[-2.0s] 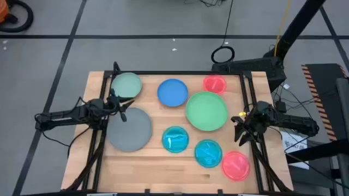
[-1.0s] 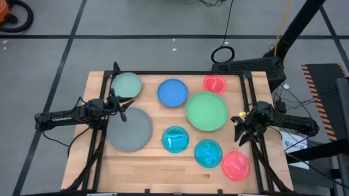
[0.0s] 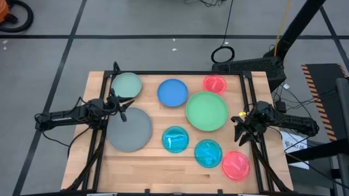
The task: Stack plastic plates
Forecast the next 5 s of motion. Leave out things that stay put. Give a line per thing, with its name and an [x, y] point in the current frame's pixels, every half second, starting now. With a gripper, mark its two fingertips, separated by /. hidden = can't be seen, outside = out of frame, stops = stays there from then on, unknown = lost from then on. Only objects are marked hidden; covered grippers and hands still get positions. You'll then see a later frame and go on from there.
robot's left gripper: [133, 98]/[135, 101] [133, 98]/[135, 101] [131, 92]/[132, 94] [130, 90]/[130, 92] [138, 104]/[137, 106] stops
robot's right gripper: [241, 146]/[236, 142] [240, 145]/[235, 141] [223, 122]/[220, 117] [219, 116]/[217, 112] [207, 112]/[205, 108] [212, 109]/[215, 109] [206, 96]/[209, 95] [215, 97]/[219, 96] [215, 93]/[219, 92] [210, 92]/[214, 92] [223, 101]/[228, 100]

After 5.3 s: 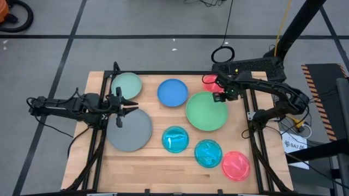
large green plate: [207, 111] [205, 111] [204, 111] [200, 108] [186, 109] [166, 113] [150, 113] [140, 114] [137, 115] [135, 118] [131, 125]
robot's left gripper: [139, 104]/[139, 107] [139, 105]/[139, 108] [139, 105]/[139, 108] [139, 105]/[139, 108] [139, 104]/[139, 108] [137, 105]/[137, 108] [131, 107]/[131, 111] stops
robot's right gripper: [223, 101]/[228, 101] [221, 103]/[225, 102] [220, 103]/[221, 103] [218, 102]/[219, 102] [205, 102]/[205, 102] [183, 104]/[183, 104] [166, 102]/[166, 102] [156, 102]/[156, 102] [155, 103]/[155, 103] stops

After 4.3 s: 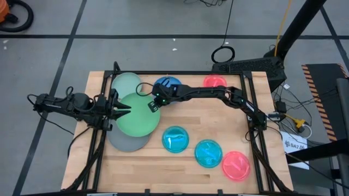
large green plate: [137, 115] [132, 122] [129, 128] stops
robot's left gripper: [132, 108]/[131, 111] [132, 108]/[131, 111] [133, 109]/[132, 112] [140, 113]/[140, 115] [145, 108]/[146, 110] [146, 98]/[148, 100] [139, 92]/[140, 94] [153, 96]/[153, 99] [164, 98]/[164, 101] [171, 100]/[172, 103] [173, 105]/[173, 107]
robot's right gripper: [155, 103]/[155, 102] [153, 102]/[155, 102] [153, 108]/[154, 107] [176, 112]/[176, 110] [185, 107]/[185, 105] [190, 101]/[191, 99] [193, 96]/[193, 94] [200, 97]/[201, 95] [204, 100]/[205, 98] [207, 103]/[207, 101] [208, 102]/[209, 100]

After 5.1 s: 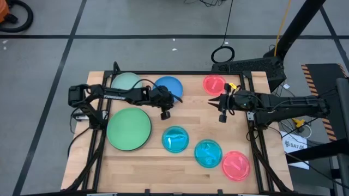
blue plate: [167, 90] [167, 90] [167, 90] [167, 90] [167, 90] [167, 90] [168, 91] [169, 92] [169, 94] [163, 101] [145, 108]
robot's left gripper: [173, 103]/[173, 106] [171, 101]/[171, 104] [170, 101]/[170, 104] [170, 102]/[170, 102] [170, 99]/[171, 103] [170, 100]/[171, 105] [170, 101]/[172, 106] [171, 103]/[172, 104] [174, 104]/[174, 104] [166, 114]/[166, 114] [148, 121]/[148, 122]

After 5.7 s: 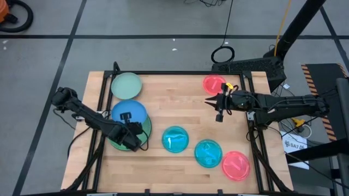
blue plate: [129, 114] [128, 117] [128, 120] [127, 123] stops
robot's left gripper: [135, 128]/[135, 128] [133, 129]/[133, 130] [133, 132]/[134, 133] [142, 124]/[143, 129] [148, 107]/[148, 113] [153, 91]/[153, 95] [140, 88]/[142, 92] [135, 85]/[138, 88] [137, 87]/[140, 90] stops
robot's right gripper: [205, 101]/[205, 99] [204, 100]/[204, 98] [204, 100]/[204, 97] [203, 100]/[203, 98] [198, 105]/[198, 103] [195, 107]/[196, 105] [194, 101]/[195, 99] [196, 97]/[196, 96] stops

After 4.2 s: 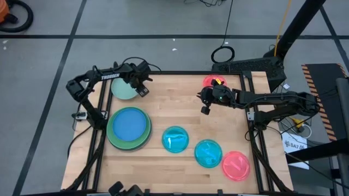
pale green plate: [126, 85] [126, 85] [127, 85] [132, 82] [135, 83] [137, 87] [134, 103] [130, 118] [129, 122] stops
robot's left gripper: [137, 86]/[140, 90] [139, 88]/[142, 91] [139, 90]/[142, 93] [142, 91]/[144, 94] [143, 92]/[143, 93] [145, 95]/[146, 96] [142, 110]/[142, 111] [132, 134]/[132, 135] [135, 126]/[136, 127] [144, 126]/[144, 127] [152, 110]/[152, 111]
robot's right gripper: [197, 95]/[197, 93] [197, 96]/[198, 94] [198, 96]/[198, 94] [198, 96]/[198, 94] [197, 96]/[198, 94] [199, 92]/[200, 90] [197, 84]/[198, 82] [195, 77]/[196, 75] [195, 75]/[196, 73] [192, 78]/[192, 76] [191, 83]/[192, 81]

